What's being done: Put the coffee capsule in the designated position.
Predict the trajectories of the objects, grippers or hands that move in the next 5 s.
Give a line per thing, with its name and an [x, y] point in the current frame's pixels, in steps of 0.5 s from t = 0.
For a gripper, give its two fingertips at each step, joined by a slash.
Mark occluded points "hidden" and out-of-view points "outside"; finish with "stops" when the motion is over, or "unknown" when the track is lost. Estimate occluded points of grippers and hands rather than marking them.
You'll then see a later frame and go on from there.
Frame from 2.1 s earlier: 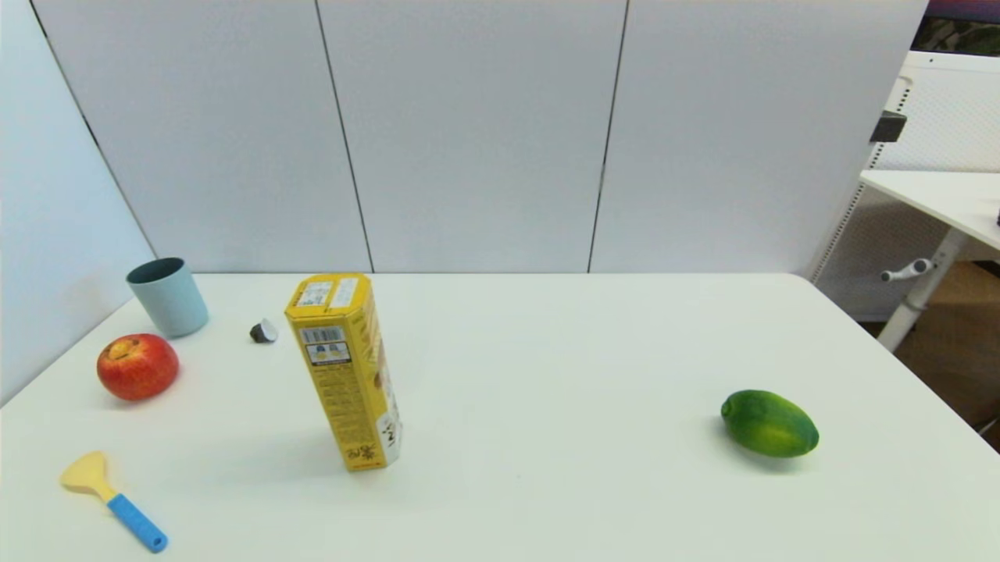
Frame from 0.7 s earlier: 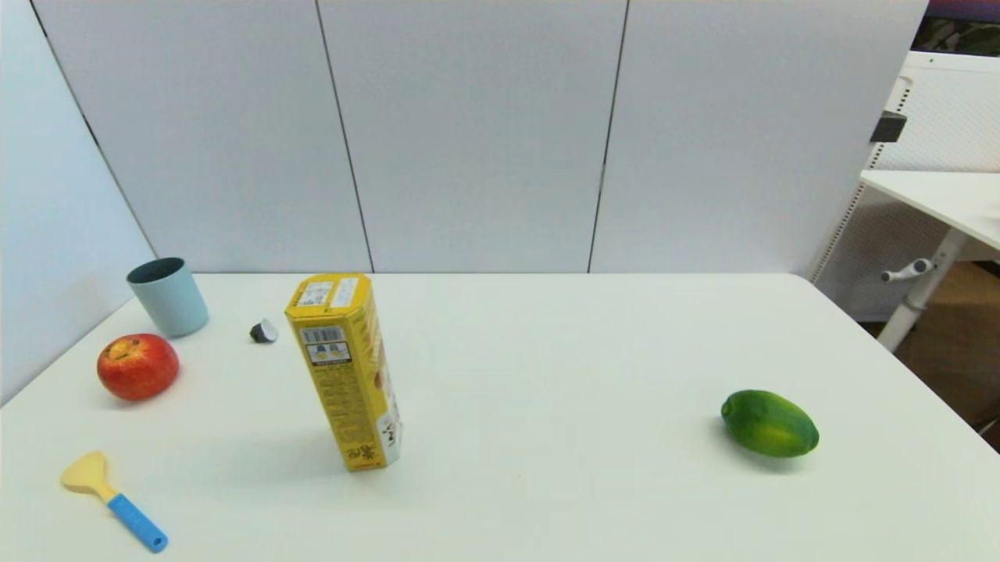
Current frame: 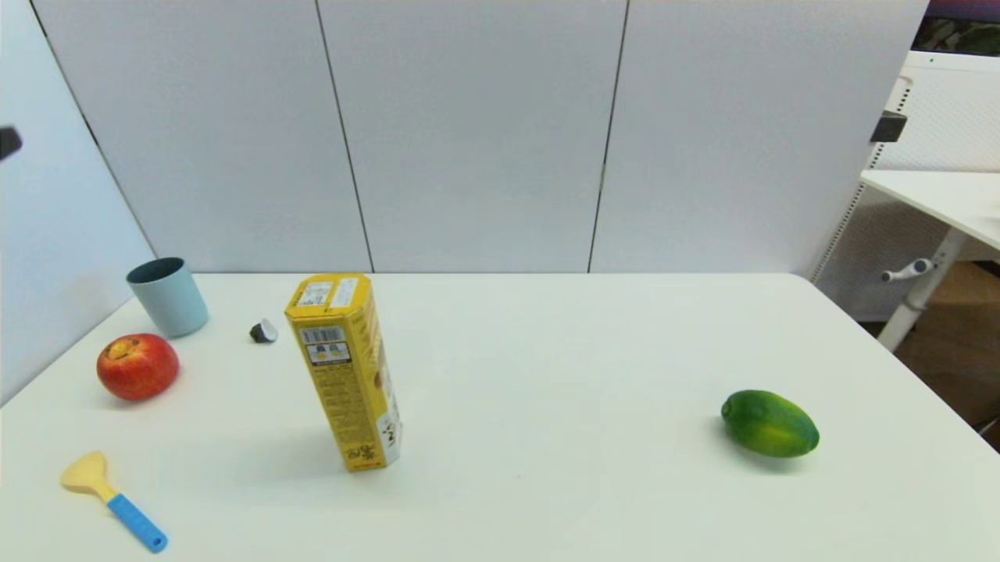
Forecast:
dark coffee capsule: [262, 331] [262, 331] [262, 331] [262, 331] [262, 331] [262, 331] [262, 331] [262, 331] [266, 307] [281, 217] [295, 128]
robot's left gripper: outside/[23, 136] [100, 101]/[201, 100] [179, 252]/[258, 247] [194, 303]/[267, 297] [207, 327]/[276, 321] [216, 331]/[283, 327] [219, 333]/[285, 328] [234, 334]/[273, 332] [246, 332]/[261, 331] [220, 251]/[236, 252] [236, 102]/[256, 108]

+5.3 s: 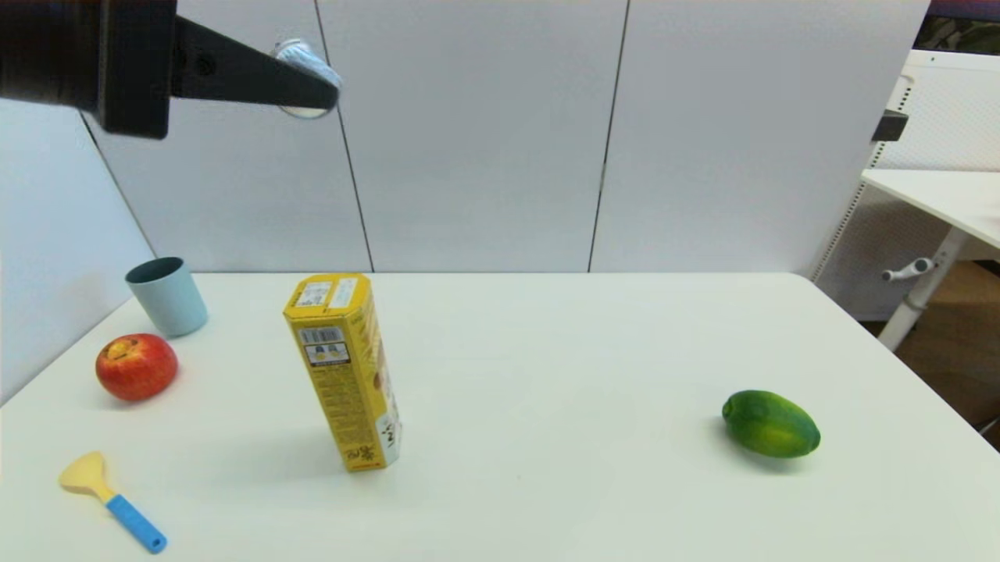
dark coffee capsule: [303, 80] [475, 274] hidden hidden hidden hidden hidden [475, 431] stops
robot's left gripper: [307, 84]/[328, 94] [473, 264]/[494, 284] [500, 385]/[526, 396] [505, 424]/[527, 428] [470, 418]/[489, 420] [458, 413]/[482, 416] [441, 392]/[502, 399] [457, 227]/[546, 239] outside/[354, 4] [133, 98]/[237, 121] [65, 350]/[171, 371]

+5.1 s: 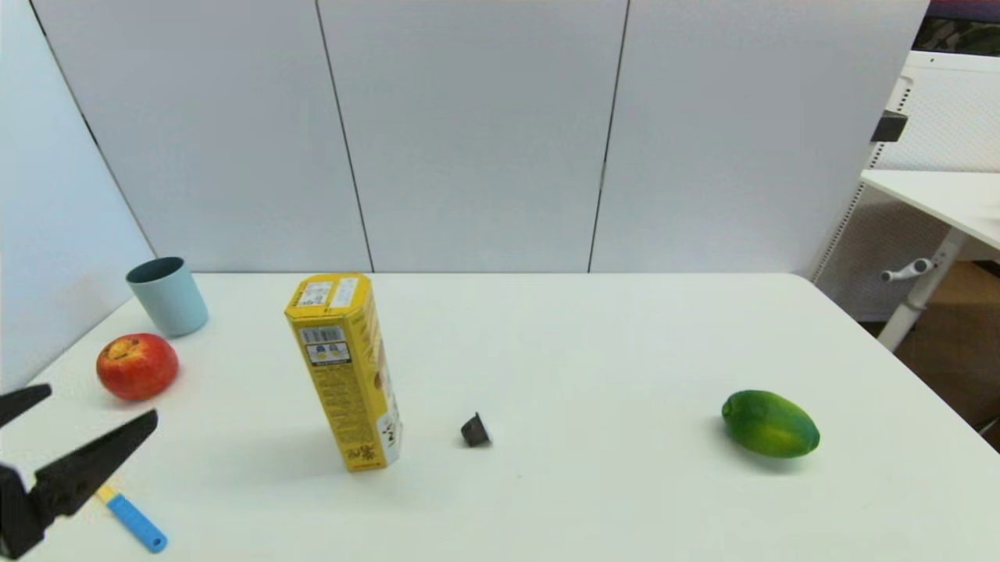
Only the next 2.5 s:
robot's left gripper: [50, 387]/[159, 408] outside outside outside outside outside

